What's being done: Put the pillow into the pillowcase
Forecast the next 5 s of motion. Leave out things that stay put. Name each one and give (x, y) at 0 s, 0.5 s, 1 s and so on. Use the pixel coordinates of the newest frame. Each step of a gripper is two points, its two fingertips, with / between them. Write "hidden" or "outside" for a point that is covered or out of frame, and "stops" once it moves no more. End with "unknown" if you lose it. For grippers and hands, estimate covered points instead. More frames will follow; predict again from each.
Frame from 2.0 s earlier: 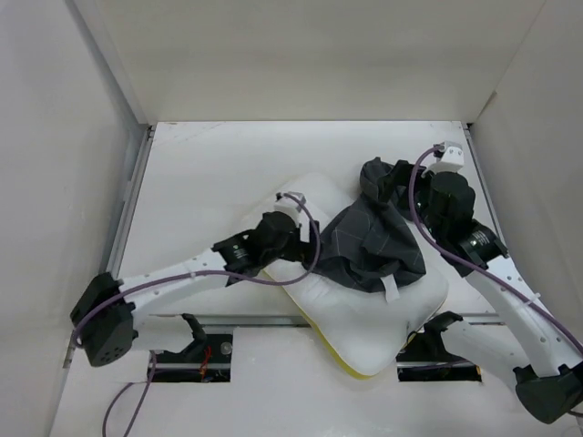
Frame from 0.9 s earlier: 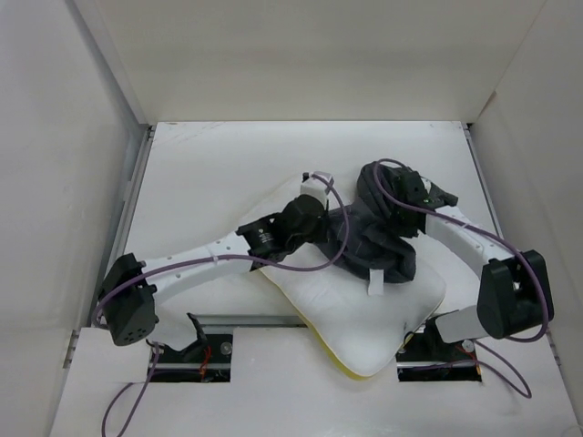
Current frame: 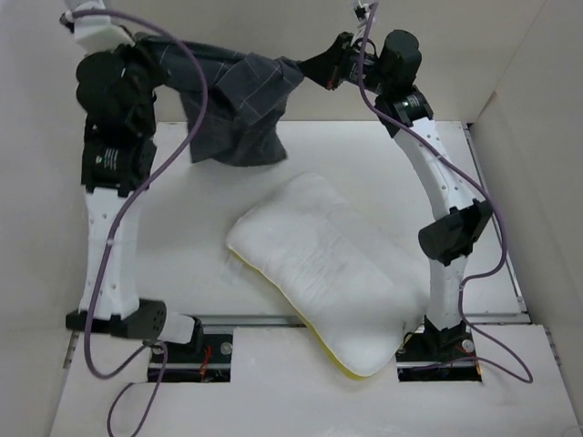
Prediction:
white pillow with yellow edge: (337, 270) (337, 270) (337, 270) (339, 258) (397, 219) (412, 197) stops
dark checked pillowcase: (233, 102) (223, 180) (223, 181) (228, 178) (246, 167) (251, 167) (251, 166) (251, 165) (238, 170) (226, 172) (223, 161)
robot's left gripper: (141, 41)/(143, 41) (258, 195)/(280, 198) (226, 175)/(260, 161) (195, 194)/(218, 178) (216, 189)/(217, 189) (196, 195)/(220, 177) (178, 221)/(200, 200) (194, 200)/(195, 199) (157, 180)/(158, 179) (150, 181)/(150, 180) (147, 163)/(147, 162)
robot's right gripper: (297, 66)/(297, 66) (315, 176)/(335, 176) (351, 195)/(377, 193) (341, 224)/(341, 224) (407, 189)/(407, 189) (377, 147)/(404, 148) (312, 183)/(336, 177) (320, 186)/(326, 184) (319, 187)/(328, 183) (291, 231)/(307, 211) (311, 182)/(311, 182)

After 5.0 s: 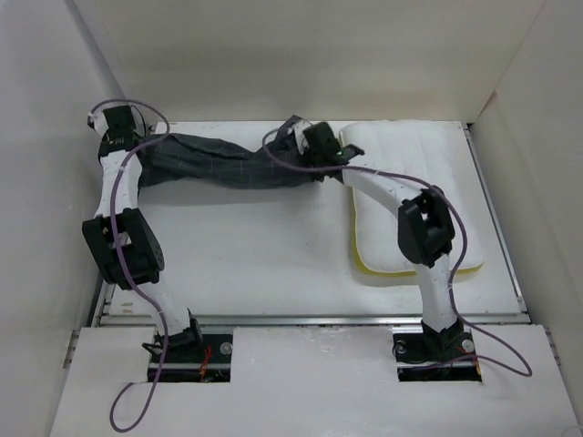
white pillow with yellow edge: (412, 197) (412, 197) (412, 197) (412, 197) (412, 197) (412, 197) (412, 197) (412, 213) (416, 230) (419, 242) (419, 242)
dark checked pillowcase: (223, 160) (228, 154) (230, 189) (230, 189) (230, 189) (229, 189) (227, 189) (223, 190) (219, 201) (222, 207) (222, 208)
robot's left gripper: (145, 158)/(146, 157) (141, 167)/(142, 166) (143, 204)/(166, 175) (272, 162)/(298, 159) (300, 187)/(320, 188) (295, 198)/(318, 200) (303, 201)/(305, 201) (299, 180)/(302, 180) (283, 239)/(285, 239) (278, 216)/(308, 218) (265, 198)/(294, 198)
robot's right gripper: (312, 172)/(312, 172) (320, 173)/(320, 173) (324, 221)/(351, 202) (381, 149)/(414, 155) (399, 162)/(428, 170) (396, 145)/(426, 152) (391, 157)/(417, 162) (398, 170)/(398, 170) (412, 186)/(412, 186) (368, 188)/(394, 189) (315, 201)/(333, 202)

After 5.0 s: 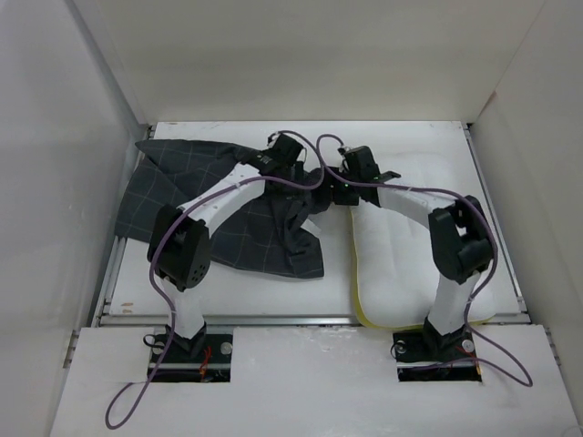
white pillow with yellow edge: (419, 242) (419, 242) (419, 242) (419, 242) (419, 242) (419, 242) (419, 242) (416, 243) (408, 250) (384, 264) (378, 267)
robot's left gripper: (265, 198)/(294, 198) (274, 219)/(282, 220) (282, 217)/(284, 217) (273, 223)/(293, 226) (281, 211)/(282, 211) (283, 185)/(284, 185) (286, 193)/(288, 194) (289, 187)/(291, 187) (293, 187)/(295, 187) (293, 190)/(294, 190) (293, 193)/(294, 193)
robot's right gripper: (315, 201)/(333, 202) (311, 205)/(311, 205) (324, 206)/(324, 206) (329, 206)/(329, 206) (333, 209)/(333, 209) (337, 213)/(337, 213) (340, 178)/(369, 177) (384, 192)/(385, 192) (381, 198)/(381, 198) (352, 219)/(352, 219) (339, 223)/(339, 223)

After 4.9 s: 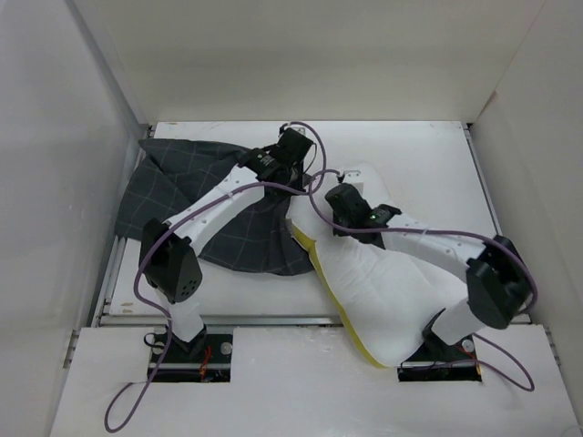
white pillow with yellow edge: (379, 267) (372, 268) (365, 270) (365, 270) (363, 271) (349, 279) (334, 288) (320, 287) (328, 284) (344, 268) (344, 255)
dark checked pillowcase: (220, 208) (215, 209) (209, 211) (209, 211) (207, 209) (202, 215) (198, 224) (195, 226) (211, 224) (223, 206) (226, 195)
robot's left gripper: (294, 191)/(296, 191) (290, 195)/(291, 195) (291, 195)/(292, 195) (283, 199)/(285, 199) (287, 190)/(288, 190) (282, 185)/(283, 185) (280, 192)/(281, 192) (272, 186)/(273, 186) (298, 200)/(299, 200) (335, 215)/(336, 216) (299, 206)/(334, 212)
robot's right gripper: (340, 224)/(340, 224) (331, 227)/(331, 227) (302, 237)/(331, 229) (342, 177)/(370, 178) (333, 188)/(333, 188) (299, 204)/(299, 204) (279, 222)/(279, 222) (264, 218)/(264, 218) (278, 218)/(278, 218) (320, 180)/(320, 180) (347, 170)/(365, 176)

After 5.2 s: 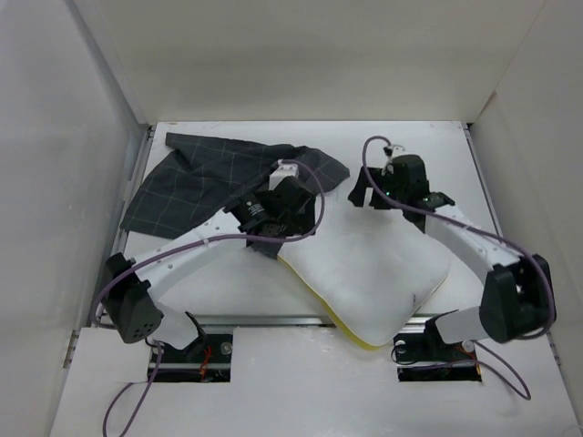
white pillow with yellow edge: (344, 249) (344, 249) (342, 245) (344, 244) (340, 240) (340, 240) (338, 237) (327, 223) (307, 211) (299, 218) (299, 218)
dark checked pillowcase: (227, 189) (227, 187) (228, 186) (232, 182) (232, 178) (229, 178) (228, 177) (218, 184) (203, 202) (199, 212) (200, 212)
robot's left gripper: (273, 225)/(309, 226) (250, 270)/(282, 266) (254, 262)/(281, 258) (268, 242)/(274, 241) (261, 233)/(262, 232) (244, 230)/(274, 227) (262, 216)/(263, 216) (290, 243)/(292, 244) (303, 267)/(311, 270) (281, 201)/(317, 199) (310, 163)/(342, 164)
robot's right gripper: (348, 197)/(373, 198) (311, 262)/(333, 245) (316, 243)/(316, 243) (319, 235)/(319, 235) (319, 221)/(319, 221) (322, 218)/(322, 218) (322, 219)/(322, 219) (314, 197)/(314, 197) (295, 216)/(295, 216) (305, 197)/(331, 197) (345, 172)/(372, 173)

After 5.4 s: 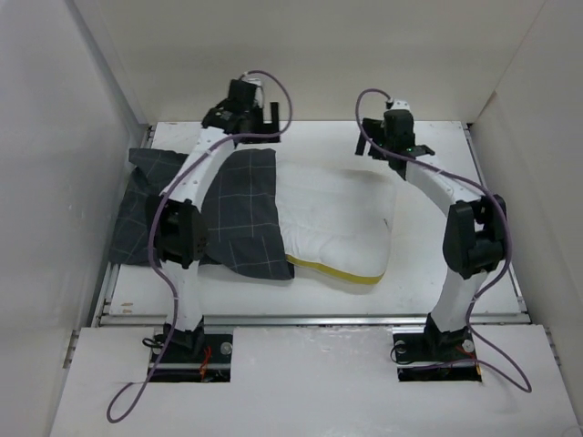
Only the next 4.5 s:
white pillow with yellow edge: (300, 218) (300, 218) (300, 218) (296, 218) (303, 202) (310, 224) (313, 241) (313, 241) (323, 213) (326, 193)
dark checked pillowcase: (200, 212) (200, 212) (199, 214) (197, 214) (217, 184) (233, 195) (231, 197) (230, 197) (249, 181) (255, 173)
robot's left gripper: (248, 140)/(279, 139) (256, 137)/(286, 143) (255, 153)/(264, 155) (264, 150)/(265, 151) (328, 135)/(329, 136) (364, 180)/(365, 181) (328, 161)/(359, 168) (267, 210)/(301, 211) (279, 217)/(309, 217) (268, 207)/(300, 207)
robot's right gripper: (360, 146)/(386, 149) (350, 144)/(376, 141) (324, 164)/(344, 152) (308, 182)/(308, 182) (310, 159)/(310, 159) (315, 172)/(315, 172) (338, 189)/(358, 194) (356, 217)/(385, 216) (334, 241)/(360, 230) (333, 224)/(361, 210)

